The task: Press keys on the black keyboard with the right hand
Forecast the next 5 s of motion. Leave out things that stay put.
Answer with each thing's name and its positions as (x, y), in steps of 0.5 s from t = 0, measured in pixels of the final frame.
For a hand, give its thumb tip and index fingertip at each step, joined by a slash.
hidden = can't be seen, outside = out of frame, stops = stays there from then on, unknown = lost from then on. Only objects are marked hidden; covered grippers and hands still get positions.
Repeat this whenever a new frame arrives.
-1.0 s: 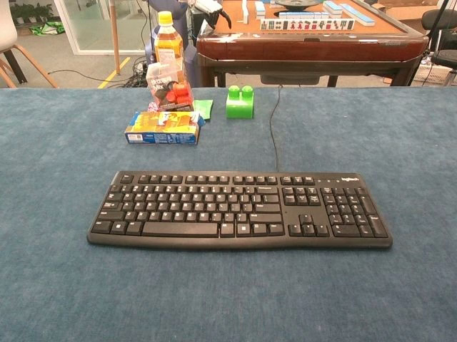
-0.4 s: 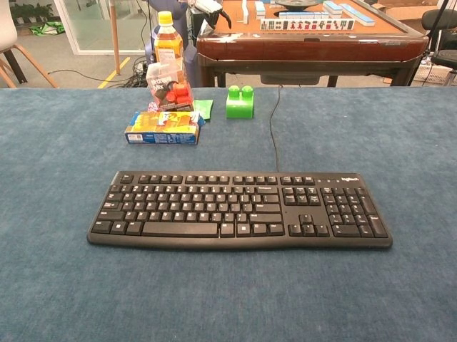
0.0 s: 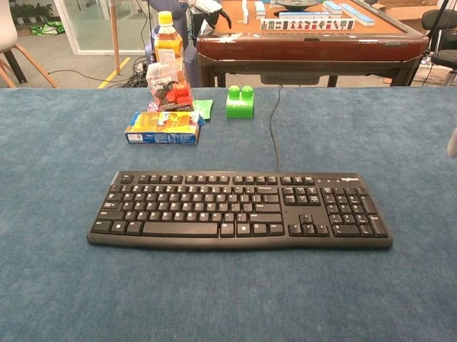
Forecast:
white robot hand: (456, 187)/(452, 155) (400, 186)/(359, 160) (319, 159)/(298, 171) (283, 166)/(265, 177) (258, 171)/(243, 182) (249, 177)/(235, 189) (249, 177)/(236, 191) (261, 170)/(249, 183) (326, 139)/(311, 156) outside outside

